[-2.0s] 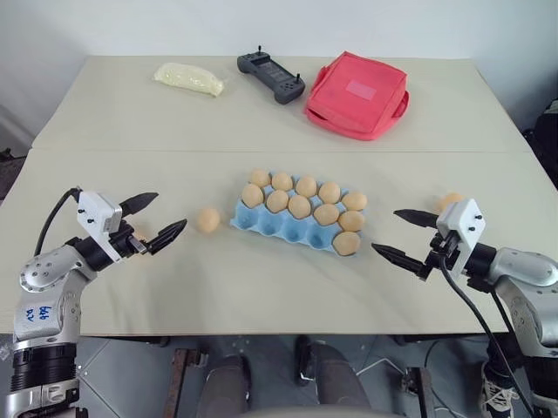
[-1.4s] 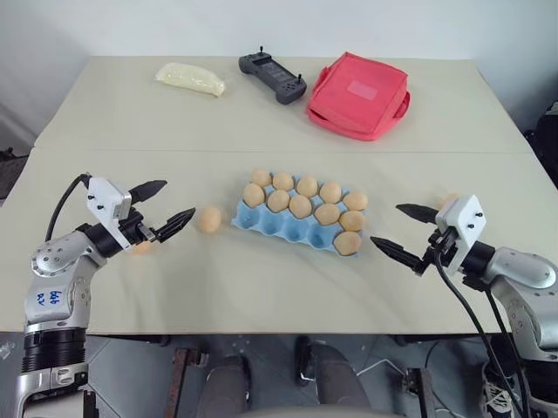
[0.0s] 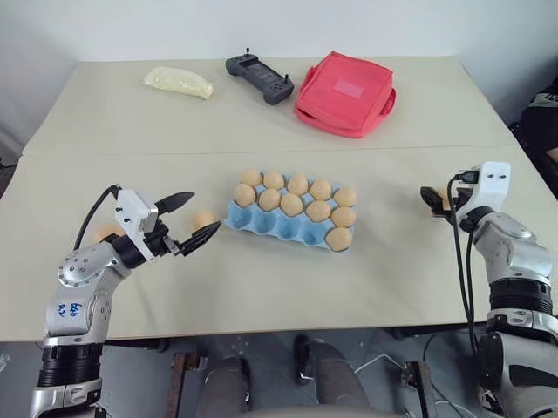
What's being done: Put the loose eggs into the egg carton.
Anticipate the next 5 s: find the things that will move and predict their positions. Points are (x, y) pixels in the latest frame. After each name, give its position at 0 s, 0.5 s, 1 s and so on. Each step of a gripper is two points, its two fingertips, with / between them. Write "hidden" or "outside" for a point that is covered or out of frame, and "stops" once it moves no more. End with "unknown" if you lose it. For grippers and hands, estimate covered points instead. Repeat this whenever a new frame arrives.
brown egg: (446, 198) (398, 204) (342, 213) (316, 220) (315, 230) stops
brown egg: (201, 222) (201, 222) (201, 222) (201, 222) (201, 222) (201, 222) (201, 222) (201, 222) (200, 222) (198, 210) (218, 180)
left gripper: (195, 193)/(221, 222) (192, 209)/(216, 238) (186, 220)/(208, 250) (177, 228)/(201, 257) (166, 214)/(196, 242) (150, 202)/(189, 223) (143, 212)/(188, 220) (148, 214)/(194, 217) (169, 215)/(211, 215) (183, 206)/(216, 206) (206, 173)/(236, 176)
right gripper: (457, 187)/(422, 188) (402, 194)/(372, 203) (336, 201)/(317, 217) (308, 208)/(293, 227) (311, 195)/(296, 230) (324, 189)/(318, 231) (331, 205)/(336, 249) (332, 212)/(337, 256) (330, 212)/(333, 255) (330, 212)/(331, 255) (335, 207)/(335, 250)

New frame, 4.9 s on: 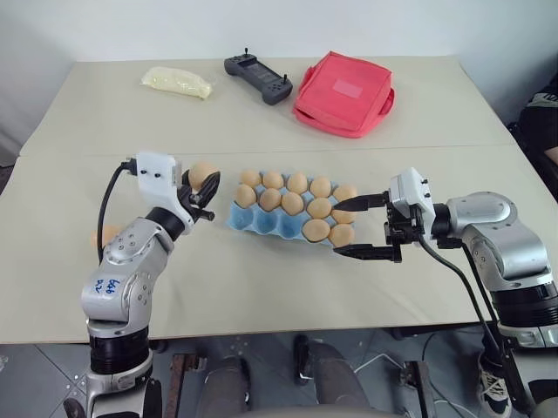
brown egg: (202, 177) (281, 192) (296, 206) (292, 213) (289, 220) (286, 226) stops
brown egg: hidden (126, 248) (126, 248) (126, 248) (126, 248) (126, 248) (126, 248) (122, 249) (119, 250) (134, 247) (217, 206)
left gripper: (189, 170)/(220, 172) (273, 184)/(299, 196) (291, 196)/(315, 214) (229, 216)/(259, 231) (167, 237)/(204, 248) (103, 257)/(148, 262) (69, 254)/(115, 240) (80, 253)/(124, 237) (96, 253)/(137, 241) (118, 249)/(153, 241) (203, 199)/(232, 206)
right gripper: (332, 206)/(333, 250) (345, 208)/(342, 252) (356, 211)/(347, 253) (347, 207)/(341, 249) (338, 203)/(336, 245) (331, 199)/(331, 242) (323, 200)/(326, 241) (321, 200)/(325, 242) (321, 203)/(325, 244) (324, 204)/(326, 245) (330, 206)/(330, 246)

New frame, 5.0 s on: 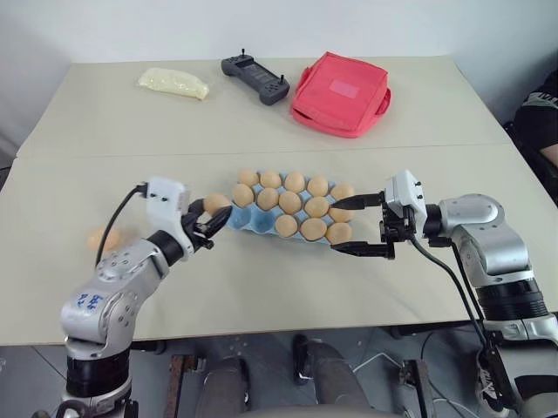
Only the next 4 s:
brown egg: (217, 206) (255, 207) (258, 217) stops
brown egg: (105, 238) (105, 238) (102, 239) (102, 239) (102, 239) (102, 239) (99, 235) (145, 196) (235, 192)
left gripper: (203, 199)/(232, 206) (246, 199)/(269, 212) (226, 193)/(255, 212) (173, 205)/(207, 217) (111, 221)/(151, 223) (70, 230)/(112, 225) (81, 235)/(121, 230) (128, 193)/(161, 198) (223, 183)/(248, 198)
right gripper: (330, 206)/(330, 246) (348, 205)/(342, 246) (351, 203)/(344, 246) (346, 202)/(340, 244) (338, 200)/(335, 242) (331, 199)/(330, 240) (336, 202)/(334, 244) (340, 203)/(335, 245) (349, 204)/(340, 245)

